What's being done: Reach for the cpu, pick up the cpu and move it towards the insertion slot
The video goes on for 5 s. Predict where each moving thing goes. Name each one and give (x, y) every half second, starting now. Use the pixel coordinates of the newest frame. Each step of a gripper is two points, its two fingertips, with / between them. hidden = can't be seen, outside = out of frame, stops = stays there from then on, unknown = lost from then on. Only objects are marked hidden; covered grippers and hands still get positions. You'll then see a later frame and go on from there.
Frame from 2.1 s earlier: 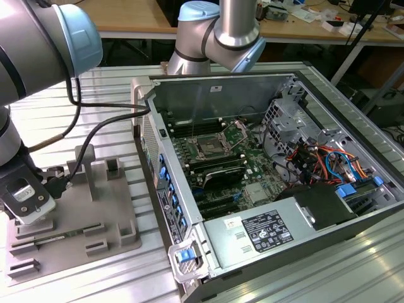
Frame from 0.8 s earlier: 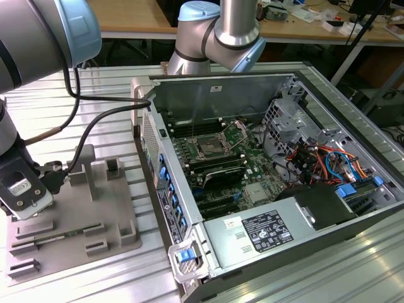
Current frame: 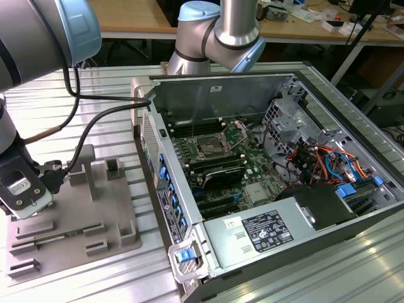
gripper: (45, 203)/(14, 209) (44, 203)/(14, 209) (44, 201)/(13, 208) (43, 200)/(12, 207) (43, 200)/(12, 206) (42, 199)/(11, 206) (42, 198)/(10, 204) stops

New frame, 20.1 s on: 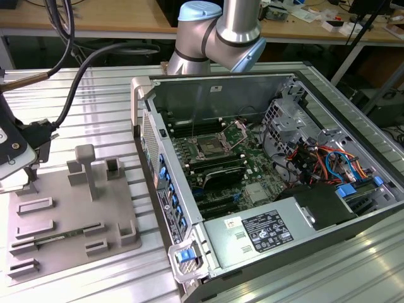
silver square CPU: (8, 189) (7, 188) (6, 187) (6, 186) (5, 185) (5, 185) (5, 185) (4, 184) (3, 182) stops
gripper: (32, 177)/outside (31, 176)/outside (31, 174)/outside (30, 173)/outside (30, 173)/outside (30, 172)/outside (30, 172)/outside (29, 171)/outside (28, 170)/outside stops

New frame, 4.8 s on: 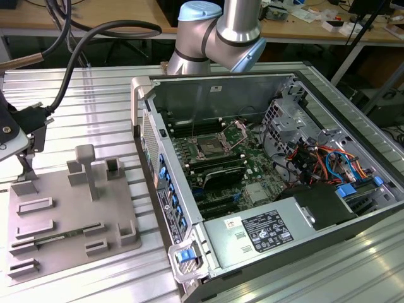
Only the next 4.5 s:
silver square CPU: (3, 181) (2, 179) (2, 178) (1, 177) (1, 176) (1, 175) (1, 174) (0, 173) stops
gripper: (28, 168)/outside (27, 167)/outside (26, 166)/outside (26, 165)/outside (26, 165)/outside (25, 164)/outside (25, 163)/outside (24, 162)/outside stops

